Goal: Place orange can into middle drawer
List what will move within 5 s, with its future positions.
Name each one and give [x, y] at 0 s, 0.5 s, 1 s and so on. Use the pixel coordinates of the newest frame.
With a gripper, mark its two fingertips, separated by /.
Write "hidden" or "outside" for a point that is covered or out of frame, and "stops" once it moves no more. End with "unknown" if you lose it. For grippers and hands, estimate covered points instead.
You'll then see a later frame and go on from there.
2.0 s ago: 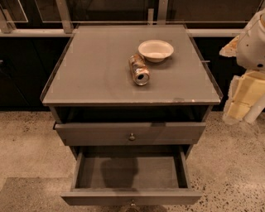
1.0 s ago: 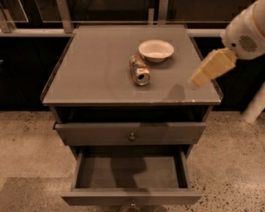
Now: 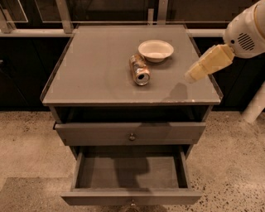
orange can: [140, 70] [140, 70] [140, 70] [140, 70] [140, 70] [140, 70] [140, 70] [138, 70] [136, 70] [130, 73] [128, 74]
robot gripper: [188, 78]/[198, 76] [167, 73]/[182, 71] [156, 73]/[172, 71] [151, 75]/[168, 72] [142, 74]/[160, 71] [129, 73]/[150, 70] [120, 79]/[143, 72] [113, 83]/[142, 71] [111, 85]/[142, 71] [116, 82]/[137, 71] [120, 81]/[134, 71]

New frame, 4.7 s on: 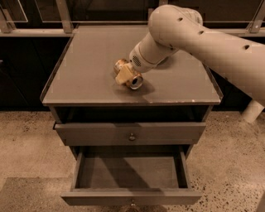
orange can: [128, 74] [127, 74] [130, 73] [138, 74] [151, 90] [159, 107] [162, 120] [176, 118] [187, 124] [195, 131] [195, 129]
robot gripper: [118, 81]/[136, 71] [121, 81]/[133, 71] [124, 79]/[135, 70] [132, 79]/[143, 70] [145, 94]/[156, 84] [153, 111]/[164, 100] [157, 123]/[167, 112] [171, 122]/[179, 111] [183, 127]/[189, 117] [190, 132]/[195, 123] [190, 131]/[195, 121]

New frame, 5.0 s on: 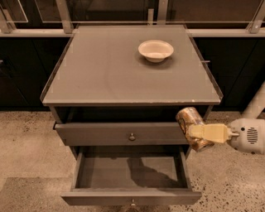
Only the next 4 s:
orange can: [195, 129] [189, 144] [182, 159] [173, 172] [171, 174] [167, 178] [161, 181] stops
robot gripper: [190, 131]/[195, 121] [182, 145]/[190, 139] [174, 160]/[185, 156] [165, 171]/[177, 168] [163, 172]/[175, 169] [160, 176]/[171, 174] [154, 178]/[166, 177] stops

